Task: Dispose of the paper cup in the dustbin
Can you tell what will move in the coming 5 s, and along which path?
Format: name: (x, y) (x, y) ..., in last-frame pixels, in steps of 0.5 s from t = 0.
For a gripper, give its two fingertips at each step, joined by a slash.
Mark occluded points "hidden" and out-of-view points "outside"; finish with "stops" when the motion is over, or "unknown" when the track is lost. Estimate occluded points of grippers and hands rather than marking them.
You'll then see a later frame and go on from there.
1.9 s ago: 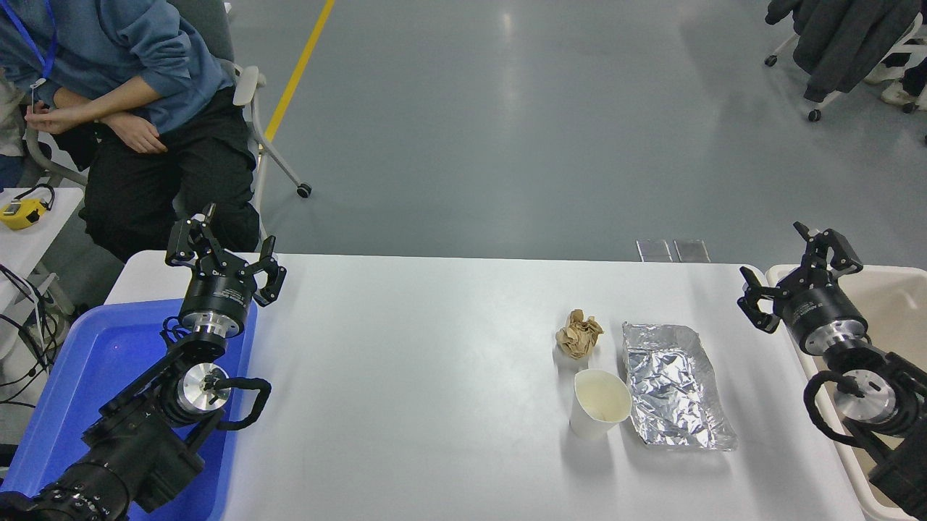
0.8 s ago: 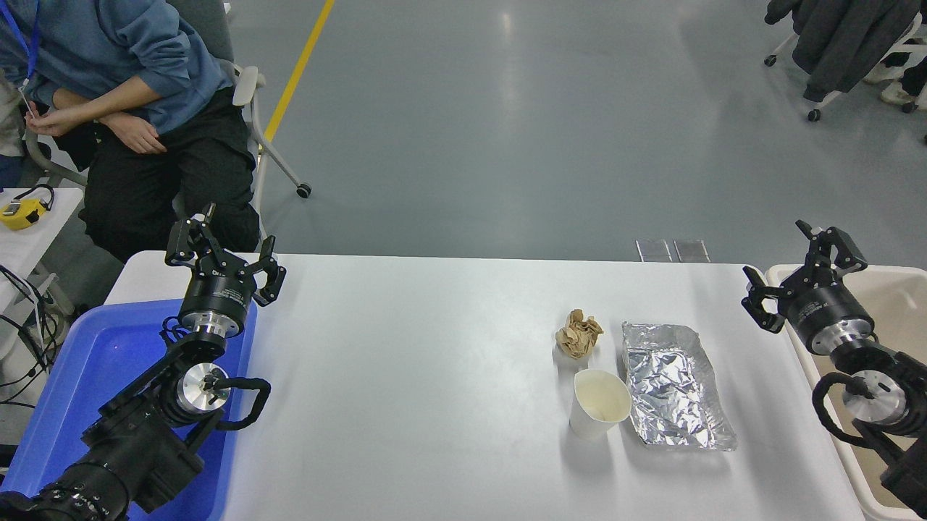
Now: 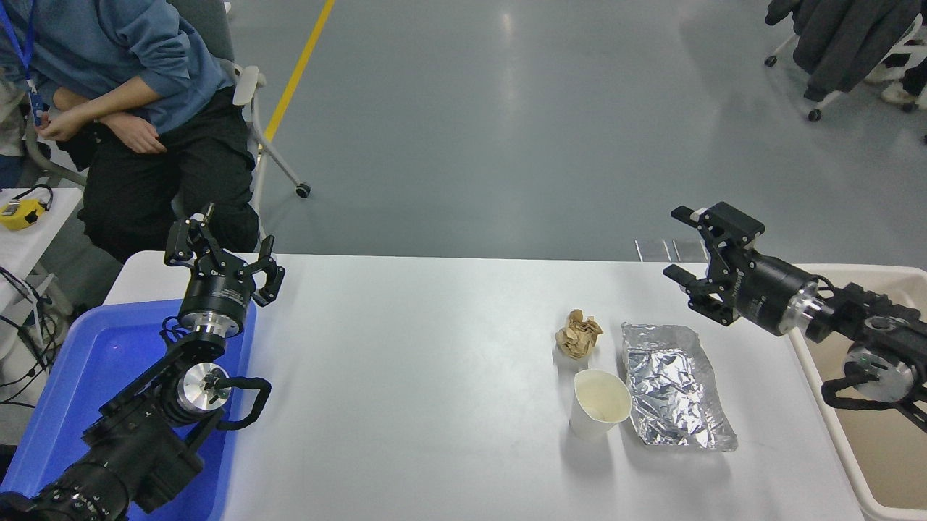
white paper cup: (600, 404) (600, 404) (600, 404) (600, 404) (600, 404) (600, 404) (598, 404) (591, 401) (605, 355) (698, 274) hidden
robot's right gripper: (674, 209)/(665, 262) (640, 289)/(659, 325) (602, 306)/(629, 329) (597, 343)/(633, 347) (607, 383)/(643, 376) (595, 391)/(630, 383) (591, 395)/(613, 390) (601, 393)/(601, 393) (615, 354)/(615, 354) (687, 269)/(687, 269) (900, 187)/(900, 187)

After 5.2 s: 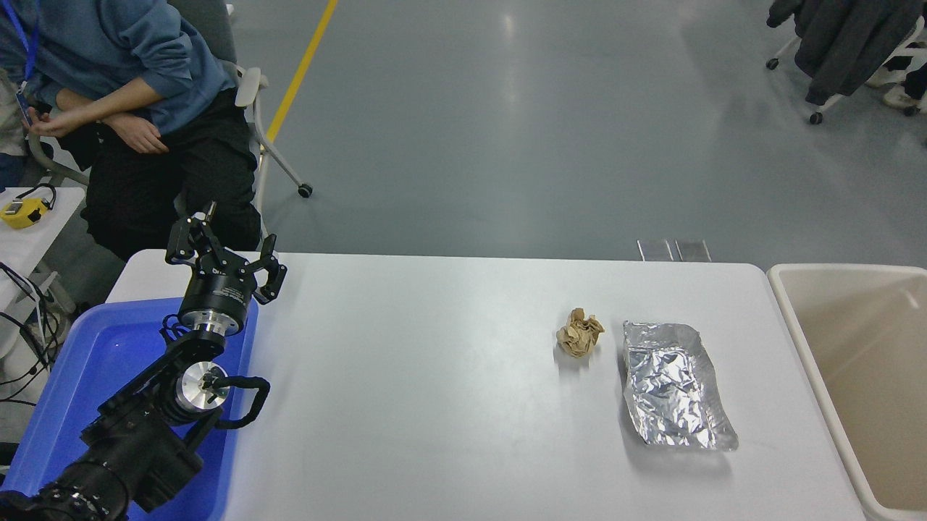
white paper cup: hidden hidden hidden (897, 380) (892, 402) hidden hidden hidden hidden hidden hidden
robot's right gripper: outside outside outside (919, 381)/(919, 381) (914, 404)/outside (911, 381)/outside outside (826, 198)/(807, 255) (706, 193)/(679, 253) (674, 180)/(634, 233) (661, 180)/(617, 229)

